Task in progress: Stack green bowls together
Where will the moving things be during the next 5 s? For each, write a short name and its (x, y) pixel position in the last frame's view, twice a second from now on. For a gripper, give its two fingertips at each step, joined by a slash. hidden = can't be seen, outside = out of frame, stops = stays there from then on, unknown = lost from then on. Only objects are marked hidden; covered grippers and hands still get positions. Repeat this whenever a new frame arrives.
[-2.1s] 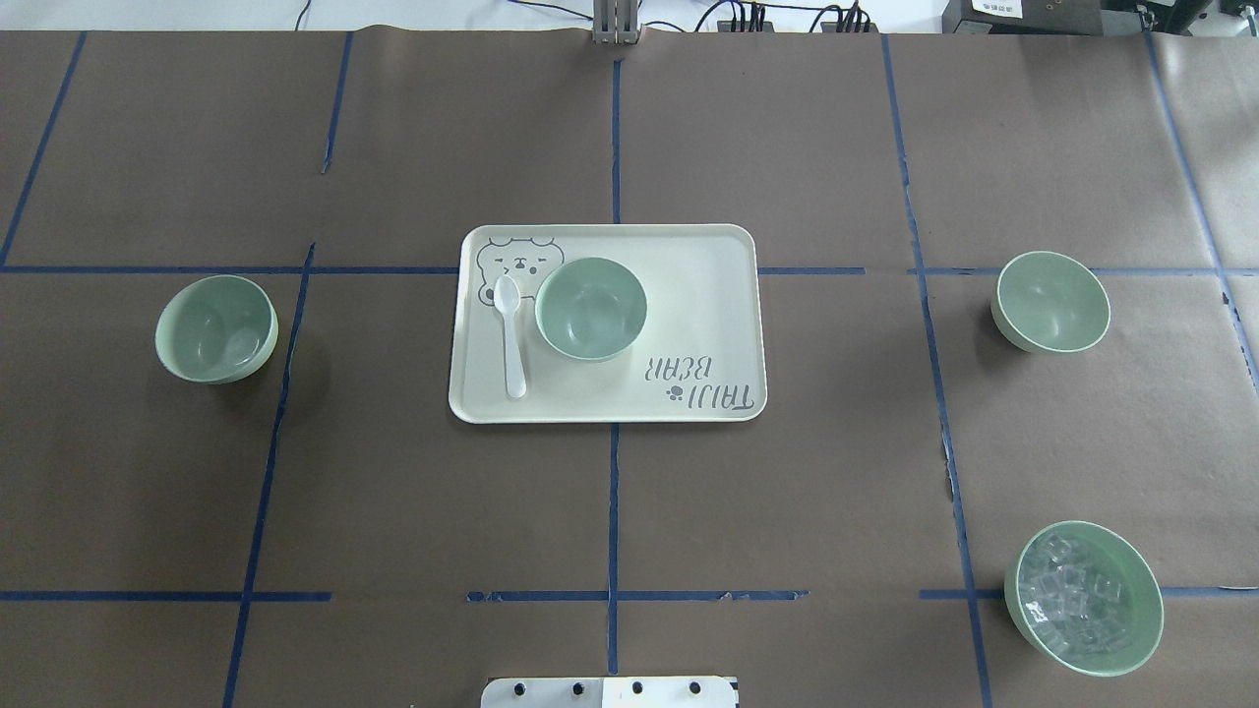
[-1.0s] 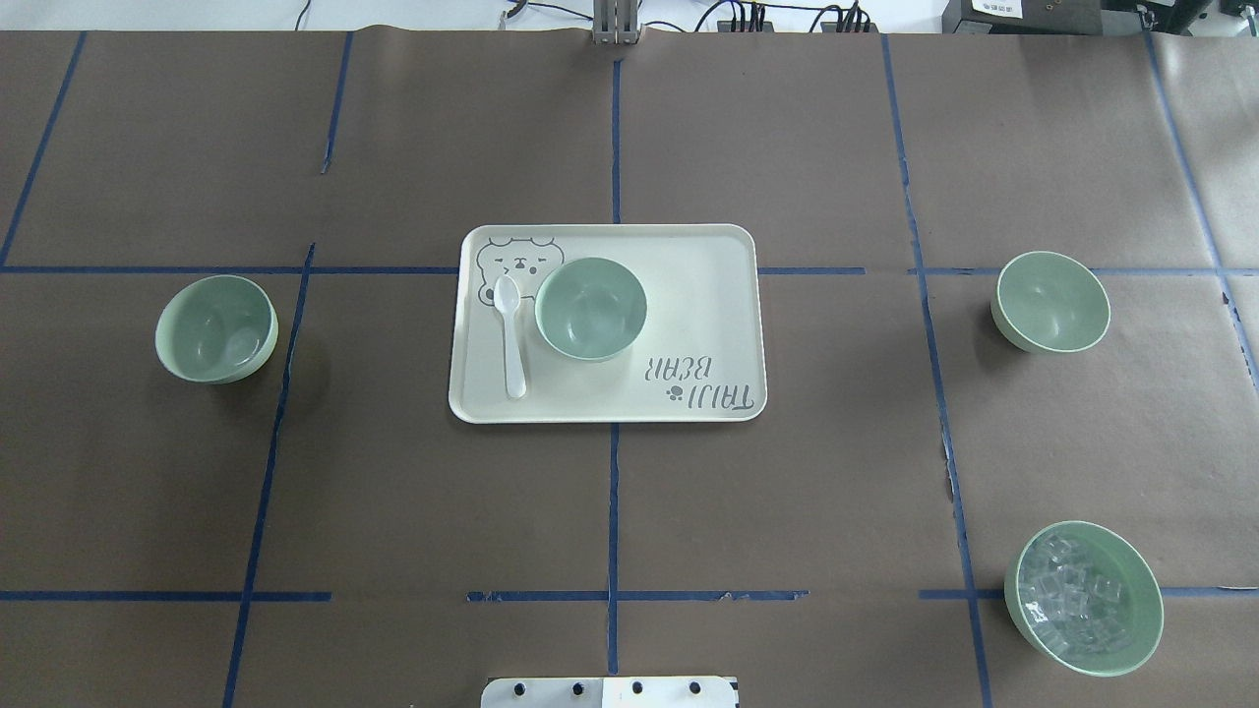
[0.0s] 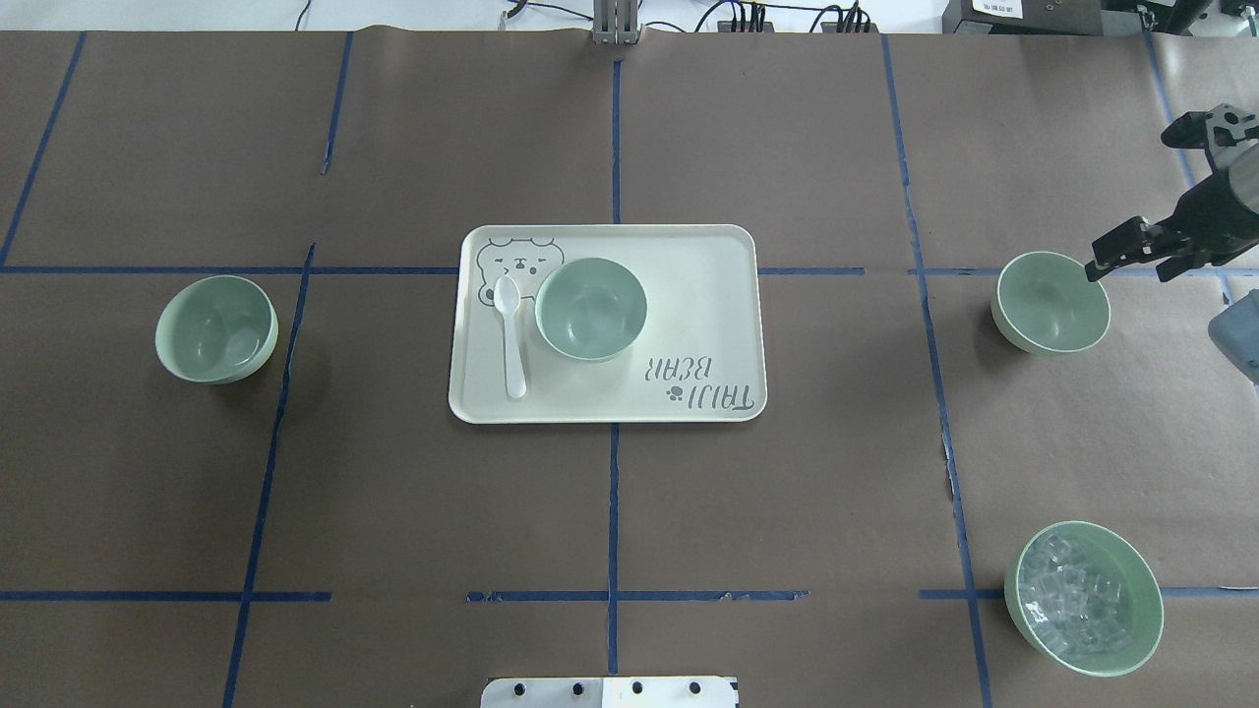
green bowl: (1051, 303) (1051, 303) (1040, 296) (980, 274) (799, 273) (639, 294) (596, 295) (585, 295) stops
robot's right gripper: (1094, 275)/(1161, 275) (1067, 290)/(1127, 290) (1082, 298)/(1103, 298) (1035, 281)/(1038, 281) (837, 289)/(840, 290) (694, 310)/(698, 311) (646, 303)/(649, 304) stops

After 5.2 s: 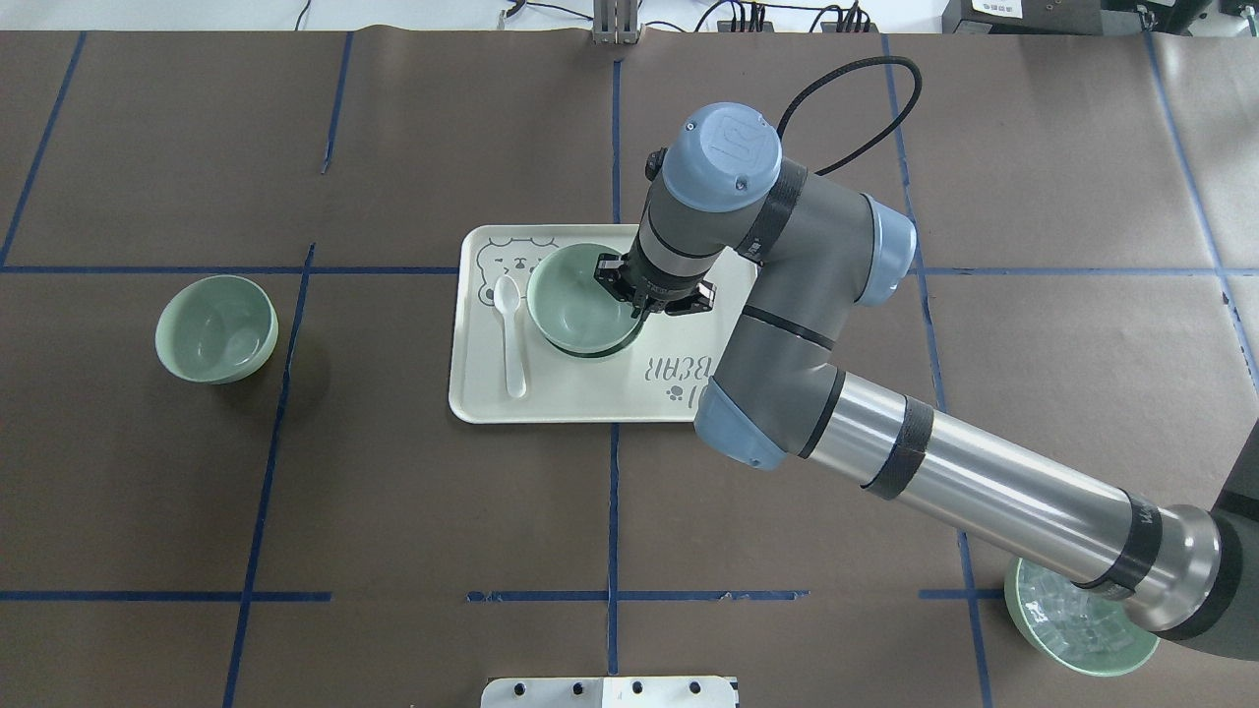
green bowl: (216, 328) (216, 328) (216, 328) (216, 328) (216, 329) (225, 326) (284, 298) (515, 251) (564, 269) (594, 285) (592, 287)
robot's left gripper: outside outside outside (85, 330)/(150, 331) (126, 341)/(185, 343) (169, 339)/(176, 339) (242, 307)/(245, 307) (460, 279)/(463, 278) (538, 297)/(542, 296) (543, 312)/(547, 311) (541, 315)/(544, 313)
robot's right gripper: (639, 311)/(642, 311) (621, 304)/(661, 315) (647, 275)/(719, 298) (721, 279)/(794, 303) (726, 278)/(799, 302) (727, 278)/(800, 302) (732, 278)/(806, 303) (824, 298)/(898, 315) (884, 309)/(959, 318) stops

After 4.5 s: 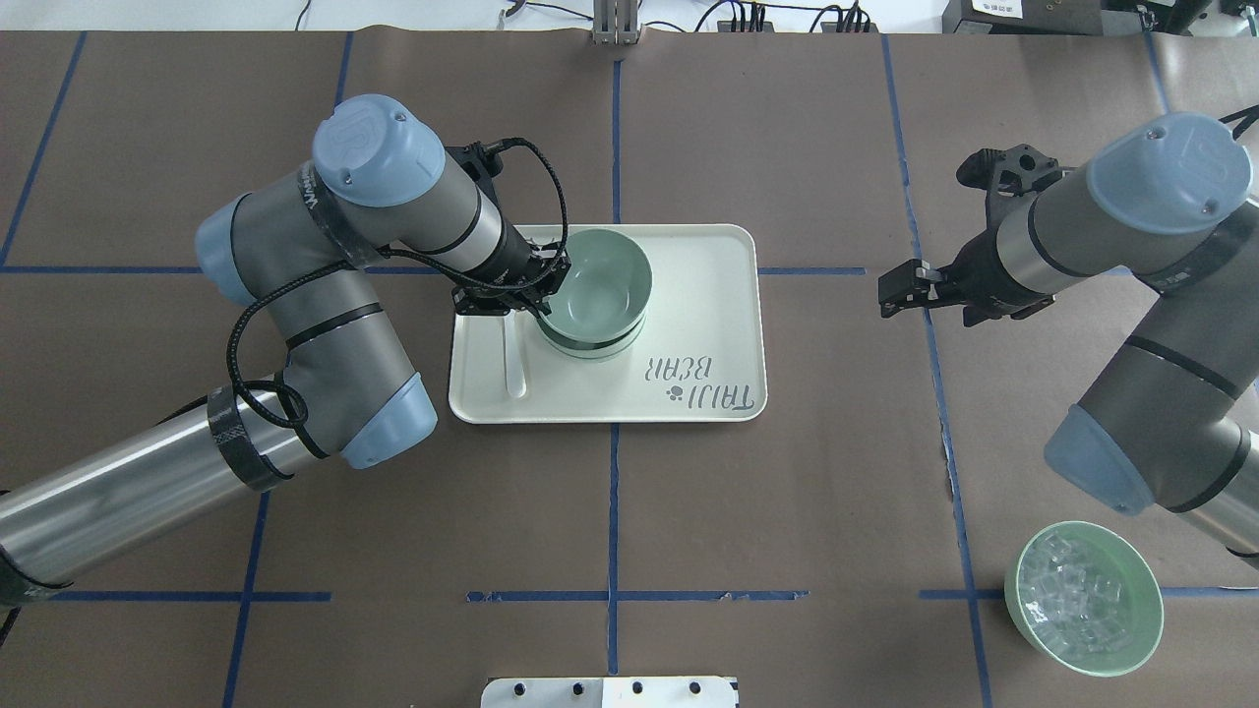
robot's left gripper: (543, 312)/(547, 311) (541, 315)/(544, 313) (538, 313)/(541, 312) (523, 308)/(549, 298) (457, 309)/(528, 287) (242, 255)/(313, 262) outside outside outside outside outside
robot's right gripper: (885, 309)/(961, 317) (884, 308)/(960, 316) (883, 308)/(958, 316) (882, 308)/(957, 316) (898, 299)/(974, 308) (1062, 264)/(1137, 262) (1249, 253)/outside outside stops

